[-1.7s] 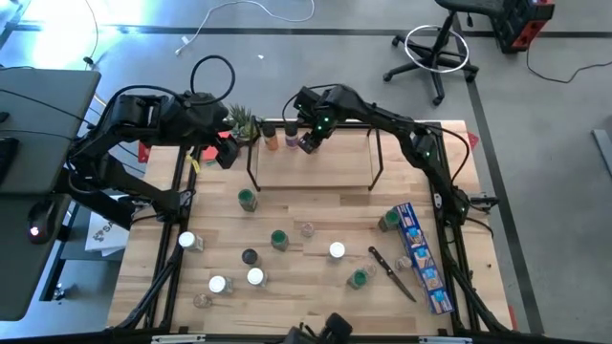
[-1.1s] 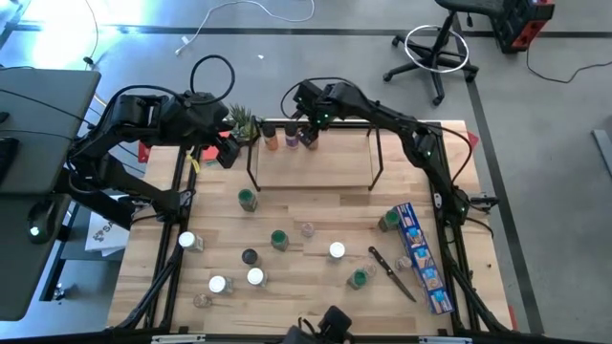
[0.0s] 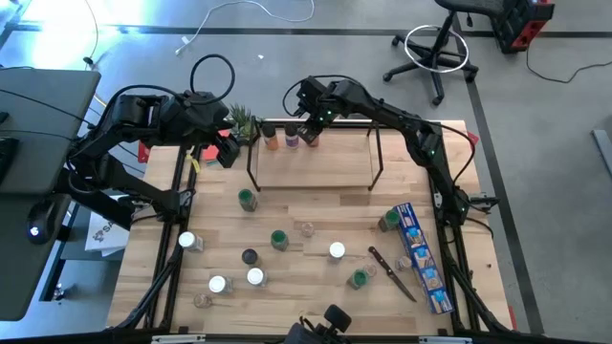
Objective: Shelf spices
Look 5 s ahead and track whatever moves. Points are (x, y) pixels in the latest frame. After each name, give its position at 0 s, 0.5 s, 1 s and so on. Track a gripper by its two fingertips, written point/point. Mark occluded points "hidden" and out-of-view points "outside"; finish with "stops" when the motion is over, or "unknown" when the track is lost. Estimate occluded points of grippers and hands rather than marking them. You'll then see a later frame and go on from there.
black-capped jar of dark spice: (251, 258) (251, 258) (251, 258) (251, 258) (251, 258) (251, 258) hidden (250, 252) (277, 213) hidden hidden
robot's left gripper: (233, 126)/(246, 140) (233, 126)/(246, 140) (233, 125)/(245, 140) (229, 151)/(238, 169) (228, 220)/(225, 241) (253, 244)/(244, 263) (256, 246)/(248, 266) (254, 252)/(250, 264) (270, 204)/(268, 217) (316, 157)/(319, 169) (322, 152)/(325, 166)
robot's right gripper: (311, 130)/(314, 127) (312, 133)/(315, 130) (313, 121)/(316, 117) (314, 160)/(315, 155) (333, 173)/(334, 168) (355, 164)/(356, 159) (369, 160)/(371, 156) (370, 158)/(372, 153) (372, 157)/(374, 152) (383, 154)/(386, 150) (385, 155)/(389, 151)

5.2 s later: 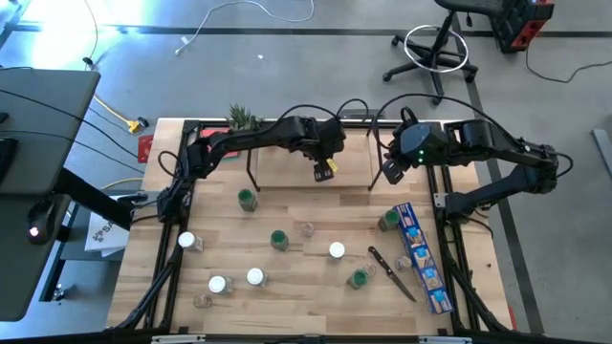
black-capped jar of dark spice: hidden hidden hidden (325, 161) (325, 161) hidden hidden (338, 138) stops
robot's left gripper: (325, 149)/(328, 164) (315, 132)/(323, 149) (278, 111)/(291, 128) (266, 125)/(279, 142) (267, 127)/(280, 144) (268, 129)/(281, 146) stops
robot's right gripper: (385, 155)/(389, 152) (382, 150)/(386, 145) (329, 152)/(338, 138) (320, 163)/(327, 148) (318, 162)/(323, 152) (329, 142)/(335, 134) (333, 133)/(338, 126) (333, 133)/(340, 125) (332, 135)/(339, 125) (330, 137)/(338, 127) (330, 128)/(338, 117)

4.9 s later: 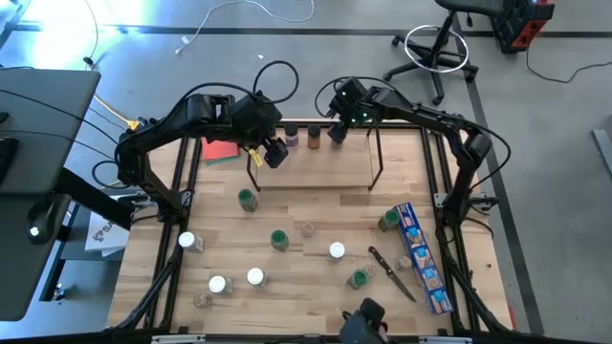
white-capped spice jar: (337, 252) (337, 252) (337, 252) (337, 252) hidden hidden (337, 252) (334, 247) (333, 252) (334, 257) (321, 263)
robot's left gripper: (272, 130)/(285, 146) (269, 129)/(283, 146) (247, 117)/(262, 135) (243, 125)/(253, 147) (237, 131)/(241, 155) (225, 127)/(231, 151) (229, 126)/(235, 149) stops
robot's right gripper: (330, 131)/(338, 120) (335, 117)/(344, 106) (350, 188)/(351, 172) (339, 244)/(340, 227) (330, 256)/(336, 237) (334, 255)/(337, 244) (332, 244)/(327, 233) (331, 245)/(327, 223) (339, 271)/(340, 251) (339, 276)/(336, 253) (323, 262)/(327, 243)

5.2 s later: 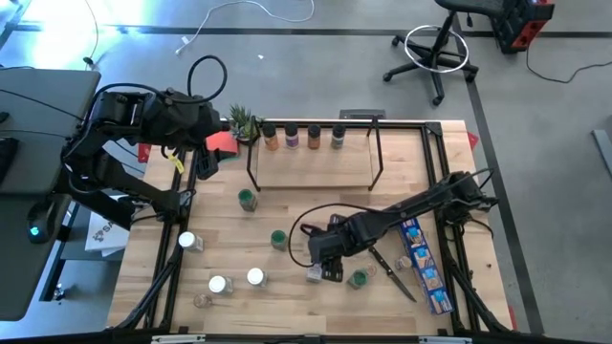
white-capped spice jar: (316, 266) (315, 266) (316, 265) (318, 271) (316, 275) (314, 286) (317, 267) (318, 257) (317, 251) (317, 245) (323, 241)
robot's left gripper: (230, 130)/(235, 153) (242, 128)/(248, 152) (243, 136)/(248, 159) (243, 139)/(246, 162) (242, 141)/(245, 163) (241, 141)/(244, 164) (241, 141)/(244, 164) (241, 138)/(246, 160) stops
robot's right gripper: (324, 262)/(327, 243) (324, 263)/(338, 253) (314, 250)/(332, 249) (312, 251)/(329, 251) (311, 264)/(328, 265) (313, 274)/(326, 276) (322, 254)/(326, 254) (330, 223)/(334, 221) (331, 243)/(349, 242) (319, 240)/(336, 244) (333, 232)/(351, 236)

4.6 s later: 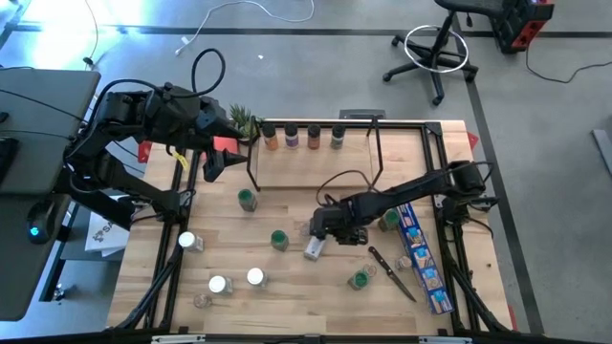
white-capped spice jar: (317, 244) (325, 240) (334, 237) (340, 234) (340, 234) (340, 234) (340, 234) (340, 234) (346, 221) (344, 197) (324, 170)
robot's left gripper: (243, 137)/(248, 158) (244, 136)/(248, 158) (251, 142)/(255, 164) (318, 179)/(325, 200) (335, 209)/(342, 228) (335, 221)/(343, 238) (334, 215)/(343, 232) (333, 225)/(339, 242) (338, 226)/(342, 236) (337, 184)/(344, 195) (322, 160)/(327, 173)
robot's right gripper: (323, 239)/(340, 242) (333, 230)/(351, 233) (344, 216)/(358, 206) (372, 178)/(384, 166) (401, 183)/(412, 166) (403, 178)/(415, 161) (403, 178)/(415, 162) (404, 180)/(415, 164) (398, 206)/(407, 188) (400, 202)/(405, 183) (360, 177)/(359, 158)

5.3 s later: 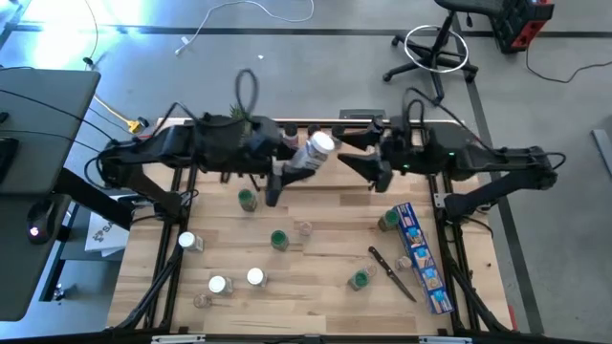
white-capped spice jar: (312, 154) (291, 137) (294, 146) (304, 148) (310, 155) (318, 155) (324, 157) (326, 163) (324, 177) (322, 184) (320, 186)
robot's left gripper: (311, 155)/(314, 170) (297, 139)/(297, 153) (309, 148)/(305, 161) (311, 149)/(309, 161) (315, 159)/(315, 170) (298, 153)/(298, 173) (284, 129)/(286, 149) (299, 137)/(302, 158) (316, 140)/(317, 162) (324, 157)/(323, 179) (320, 174)/(316, 196)
robot's right gripper: (339, 156)/(338, 139) (310, 144)/(312, 127) (305, 151)/(302, 133) (303, 155)/(304, 136) (304, 158)/(305, 147) (310, 157)/(312, 147) (317, 158)/(319, 148) (319, 162)/(322, 152) (319, 180)/(321, 169) (316, 192)/(317, 180) (313, 194)/(314, 182)

